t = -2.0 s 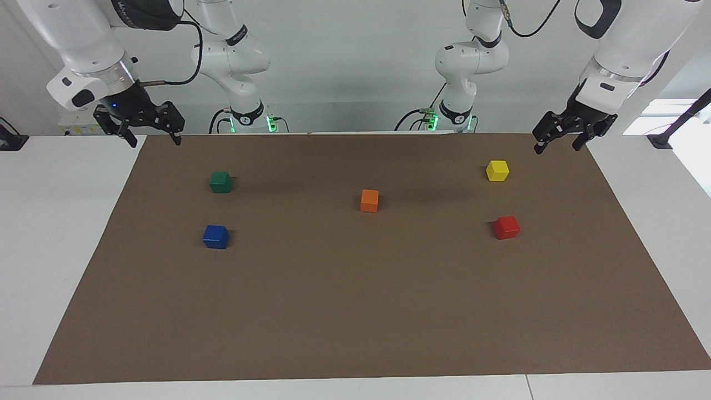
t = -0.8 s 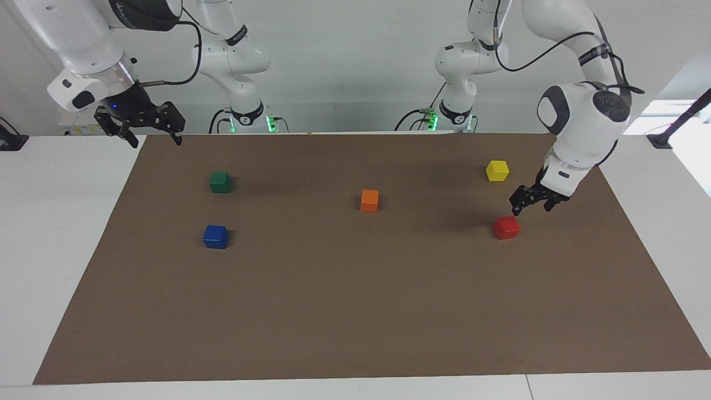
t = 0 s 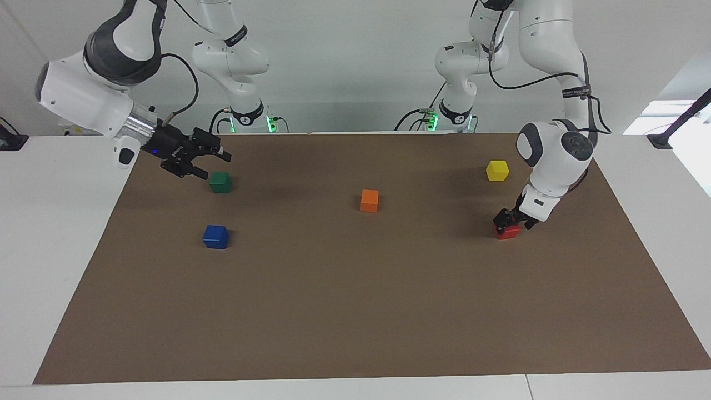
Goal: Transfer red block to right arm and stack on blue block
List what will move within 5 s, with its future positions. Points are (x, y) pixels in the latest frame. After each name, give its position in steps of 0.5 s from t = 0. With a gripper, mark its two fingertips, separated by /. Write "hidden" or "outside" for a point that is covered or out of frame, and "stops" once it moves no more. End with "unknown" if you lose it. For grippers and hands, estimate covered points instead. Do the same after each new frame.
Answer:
red block: (508, 228) (516, 223) (494, 170) (406, 147) (370, 138) (357, 139) (356, 139) (356, 141) (359, 146) (366, 150) (369, 161)
robot's left gripper: (500, 233)/(526, 228) (505, 232)/(520, 227) (488, 180)/(498, 170) (406, 161)/(409, 147) (367, 151)/(366, 135) (361, 156)/(359, 141) (356, 152)/(355, 138) (358, 156)/(356, 141) (365, 160)/(361, 141) (426, 184)/(415, 159) (497, 210)/(496, 192)
robot's right gripper: (209, 176)/(230, 159) (253, 189)/(259, 168) (306, 176)/(301, 151) (331, 164)/(311, 143) (352, 152)/(327, 136) (365, 149)/(337, 135) (371, 149)/(345, 135) (372, 145)/(355, 135) (373, 148)/(357, 138) (375, 151)/(359, 140) (383, 169)/(376, 153)

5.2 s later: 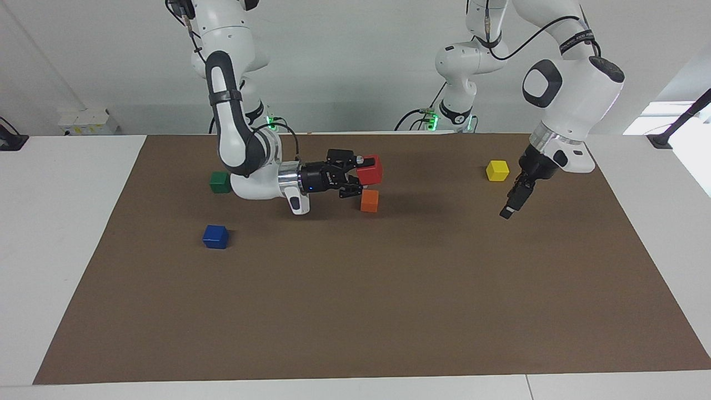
red block: (369, 170) (346, 184) (297, 198) (255, 203) (217, 208) (210, 220) (210, 227) stops
robot's left gripper: (506, 217)/(512, 199) (527, 203)/(549, 188) (552, 184)/(580, 168) (545, 163)/(578, 153) (553, 149)/(590, 143) (551, 150)/(589, 145) (549, 151)/(587, 146) (542, 153)/(579, 151) (538, 153)/(576, 151) stops
robot's right gripper: (378, 179)/(375, 163) (349, 193)/(357, 178) (295, 206)/(309, 196) (246, 209)/(265, 205) (209, 215)/(229, 214) (202, 223)/(221, 226) (202, 231)/(221, 234) (200, 232)/(219, 234) (192, 229)/(222, 233) (171, 213)/(209, 213) (159, 163)/(200, 162)

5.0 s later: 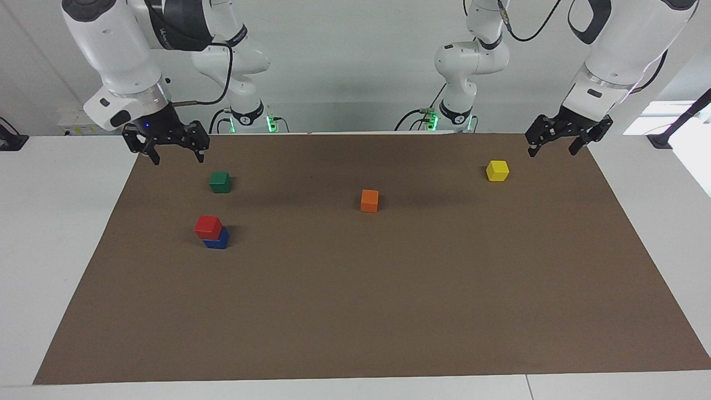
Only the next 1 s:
robot's right gripper: (159, 162)/(200, 160) (140, 147)/(181, 144) (137, 147)/(178, 145)

